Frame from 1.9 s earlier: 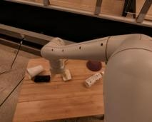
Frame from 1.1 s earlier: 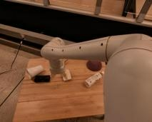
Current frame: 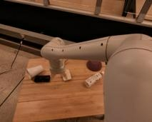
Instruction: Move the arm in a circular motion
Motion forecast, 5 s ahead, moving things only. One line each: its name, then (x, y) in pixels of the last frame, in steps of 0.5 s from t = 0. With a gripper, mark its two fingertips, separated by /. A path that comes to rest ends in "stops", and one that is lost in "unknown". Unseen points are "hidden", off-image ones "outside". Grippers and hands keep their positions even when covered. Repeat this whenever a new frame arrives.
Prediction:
robot's right gripper: (53, 81)/(68, 79) (53, 81)/(68, 79) (53, 81)/(68, 79) (57, 79)/(72, 79) (68, 75)/(81, 74) (69, 67)/(81, 65) (62, 63)/(74, 60) (51, 65)/(63, 61) (43, 69)/(56, 65) (42, 74)/(56, 70) (44, 79)/(59, 75)

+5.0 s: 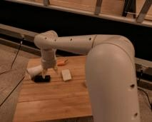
robot's right gripper: (44, 79)/(59, 75) (52, 82)/(67, 79) (65, 78)/(80, 76) (71, 70)/(86, 68) (71, 65)/(85, 63) (64, 62)/(76, 59) (54, 64)/(66, 61) (46, 70)/(58, 66) (37, 77)/(50, 72) (35, 86)/(50, 80) (47, 89)/(63, 84)

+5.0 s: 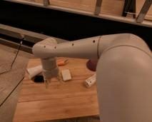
robot's right gripper: (47, 89)/(63, 84) (65, 82)/(81, 79) (74, 69)/(89, 66) (67, 61)/(80, 58) (51, 64)/(64, 60) (38, 72)/(51, 67) (39, 81)/(54, 75) (58, 79)/(73, 74) (71, 66)/(85, 62) (66, 61)/(79, 57) (66, 61)/(79, 57)

